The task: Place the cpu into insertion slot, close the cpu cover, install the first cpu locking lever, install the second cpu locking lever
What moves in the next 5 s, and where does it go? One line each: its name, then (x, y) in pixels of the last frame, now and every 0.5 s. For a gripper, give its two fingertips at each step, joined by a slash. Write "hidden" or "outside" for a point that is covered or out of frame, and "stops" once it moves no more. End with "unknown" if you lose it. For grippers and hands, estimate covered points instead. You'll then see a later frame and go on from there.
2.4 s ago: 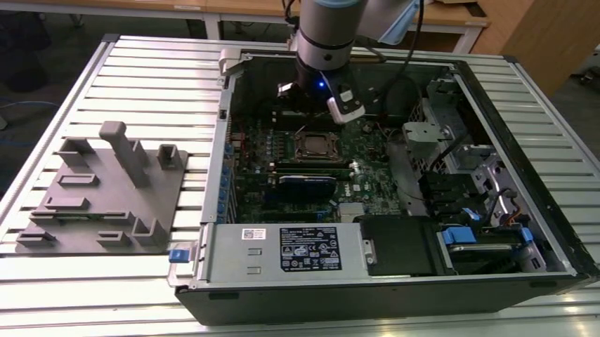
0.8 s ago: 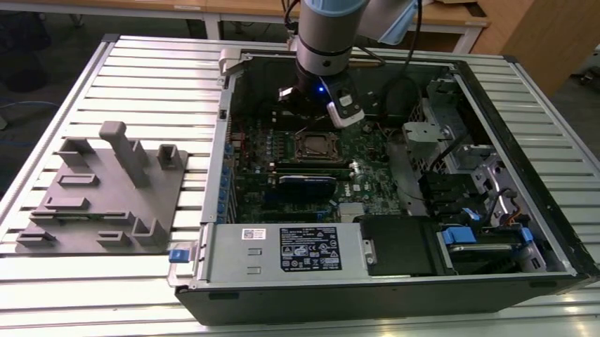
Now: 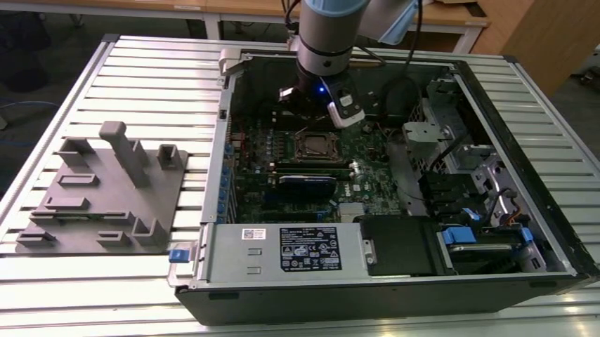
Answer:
gripper: (311, 128)/(311, 128) (313, 128)/(313, 128) (315, 129)/(314, 129) (316, 129)/(315, 129) (315, 127)/(315, 127) (315, 127)/(315, 127) (316, 128)/(316, 128) (318, 129)/(318, 129) (321, 129)/(321, 129) stops

